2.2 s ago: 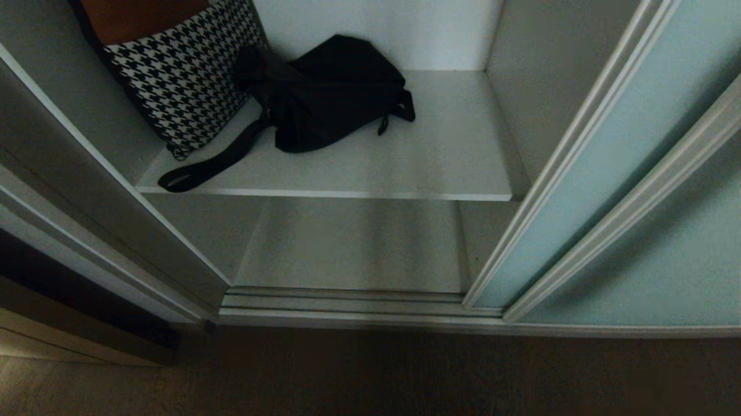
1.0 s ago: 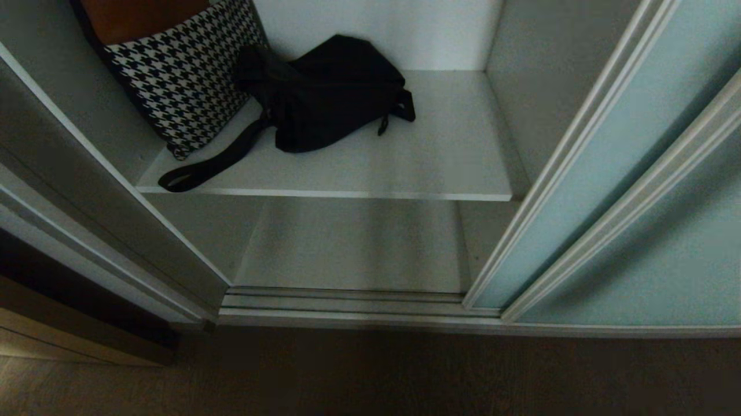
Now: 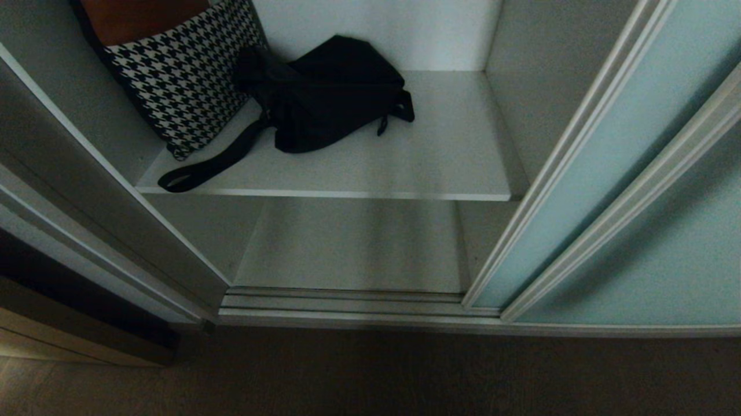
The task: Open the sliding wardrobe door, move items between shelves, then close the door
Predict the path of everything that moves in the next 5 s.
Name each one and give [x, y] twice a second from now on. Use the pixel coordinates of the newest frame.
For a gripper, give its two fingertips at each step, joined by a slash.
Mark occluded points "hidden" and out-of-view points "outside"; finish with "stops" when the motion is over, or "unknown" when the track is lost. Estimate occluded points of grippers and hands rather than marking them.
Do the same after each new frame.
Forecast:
pale blue sliding wardrobe door: [662, 236] [649, 217] [635, 198] [612, 180] [568, 167] [527, 155] [494, 148] [472, 145] [458, 142] [451, 141] [449, 141]

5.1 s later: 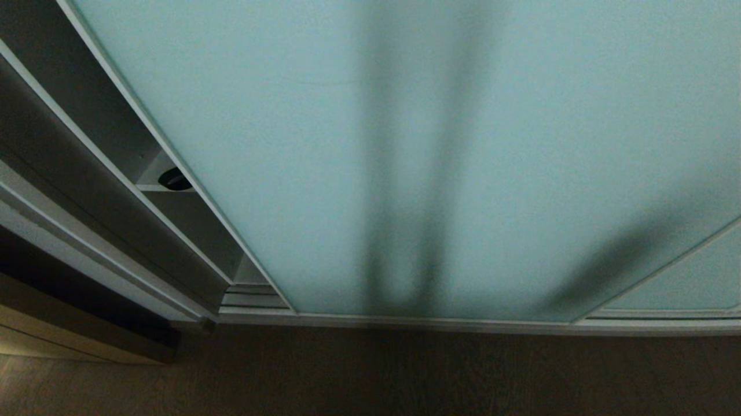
pale blue sliding wardrobe door: [449, 141] [449, 141] [449, 141] [449, 141] [449, 141] [449, 141] [450, 141] [455, 141] [458, 141] [433, 139] [408, 137]

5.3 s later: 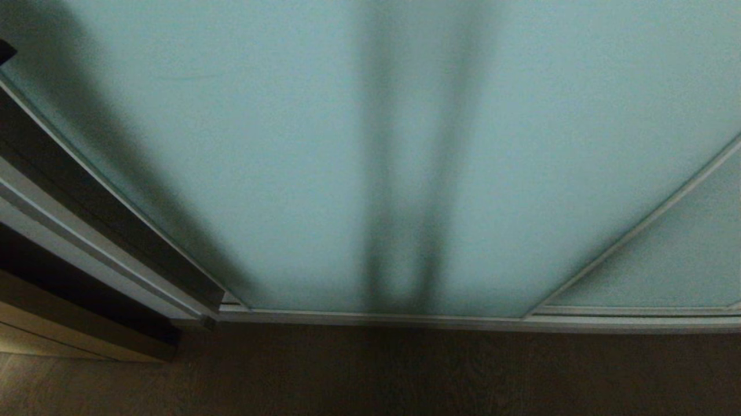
pale blue sliding wardrobe door: [391, 136] [371, 135] [362, 133] stops
left gripper: outside [51, 139]/[42, 129] [67, 301]/[58, 292] [36, 392]/[27, 382] outside outside outside outside outside outside outside

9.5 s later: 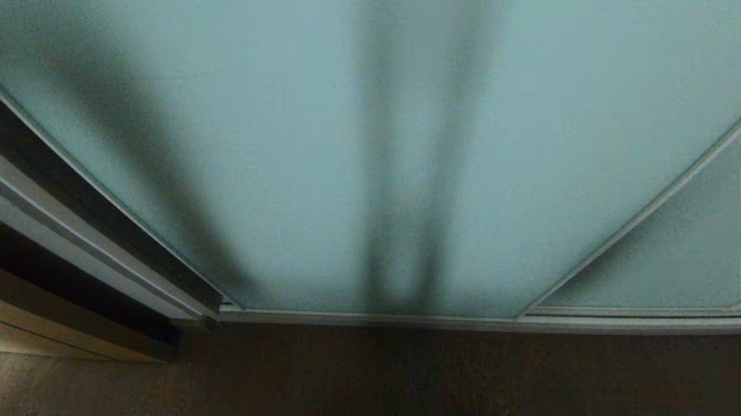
pale blue sliding wardrobe door: [383, 135] [399, 136] [416, 138] [422, 138] [434, 139] [455, 141] [506, 150] [555, 158] [594, 176] [632, 196] [656, 218]

